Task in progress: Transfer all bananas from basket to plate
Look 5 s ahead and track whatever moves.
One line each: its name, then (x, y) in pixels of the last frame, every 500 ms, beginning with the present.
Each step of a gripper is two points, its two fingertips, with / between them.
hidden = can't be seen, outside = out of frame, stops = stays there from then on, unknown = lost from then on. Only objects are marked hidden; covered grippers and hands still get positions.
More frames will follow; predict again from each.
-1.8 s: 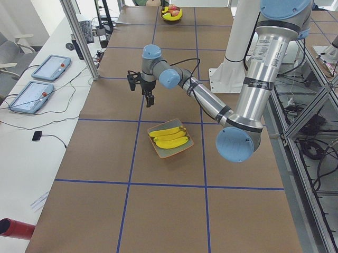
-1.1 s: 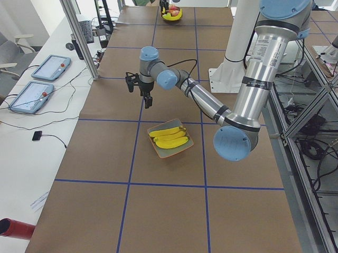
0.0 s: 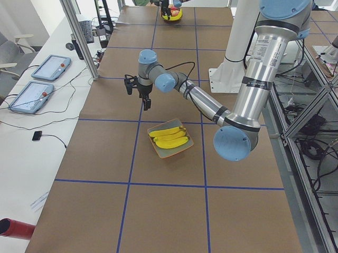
yellow banana: (173, 17) (173, 17) (173, 17) (173, 17) (173, 17) (173, 17) (173, 17) (173, 17) (173, 14) (172, 11) (169, 9)
robot's right gripper: (169, 19)/(165, 17) (170, 21)/(166, 19) (170, 21)/(166, 19) (170, 21)/(167, 19) (170, 20)/(167, 19) (171, 20)/(167, 18) (171, 20)/(168, 18) (171, 20)/(169, 19) (170, 19)/(169, 18) (170, 15)/(169, 14) (163, 11)/(162, 10)

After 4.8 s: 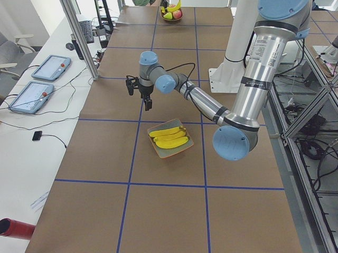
yellow banana: (172, 8) (164, 10) (161, 19) (164, 30) (167, 35) (170, 40) (172, 42) stops
robot's left gripper: (147, 110)/(143, 99) (147, 107)/(145, 95) (150, 90)/(147, 77) (153, 74)/(150, 61) (157, 62)/(152, 49) (170, 57)/(166, 43) (176, 52)/(173, 38) (179, 52)/(176, 38) (180, 51)/(177, 38) (180, 48)/(178, 37) (180, 47)/(178, 39)
robot's right gripper: (167, 12)/(166, 11) (155, 12)/(155, 11) (152, 23)/(153, 22) (154, 37)/(155, 36) (155, 44)/(157, 43) (157, 46)/(159, 45) (162, 48)/(163, 47) (163, 47)/(165, 46) stops

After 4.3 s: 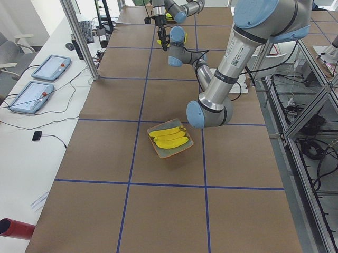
yellow banana: (174, 42) (174, 41) (174, 41) (174, 41) (174, 44) (169, 59) (164, 75) (159, 92) (154, 108) (160, 117) (164, 123)
robot's left gripper: (180, 50)/(177, 37) (180, 47)/(178, 38) (180, 46)/(178, 40) (179, 47)/(178, 42) (179, 50)/(178, 45) (176, 63)/(175, 57) (166, 82)/(166, 76) (163, 97)/(161, 91) (163, 110)/(160, 105) (170, 118)/(166, 114) (173, 125)/(170, 121)
robot's right gripper: (164, 47)/(165, 46) (164, 47)/(165, 46) (165, 46)/(166, 45) (164, 44)/(166, 43) (162, 40)/(165, 40) (152, 32)/(156, 32) (148, 29)/(153, 29) (147, 31)/(152, 30) stops

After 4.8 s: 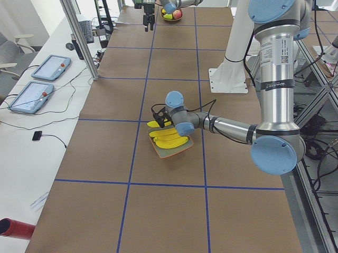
robot's left gripper: (172, 124)/(169, 119) (174, 127)/(169, 119) (173, 128)/(165, 116) (157, 130)/(151, 116) (134, 142)/(134, 126) (129, 162)/(132, 145) (132, 179)/(137, 160) (138, 187)/(143, 167) (141, 188)/(144, 169) stops
robot's right gripper: (147, 32)/(152, 31) (147, 32)/(152, 31) (147, 31)/(151, 30) (145, 27)/(149, 25) (150, 21)/(151, 17) (158, 9)/(157, 4) (162, 4)/outside (165, 1)/outside stops

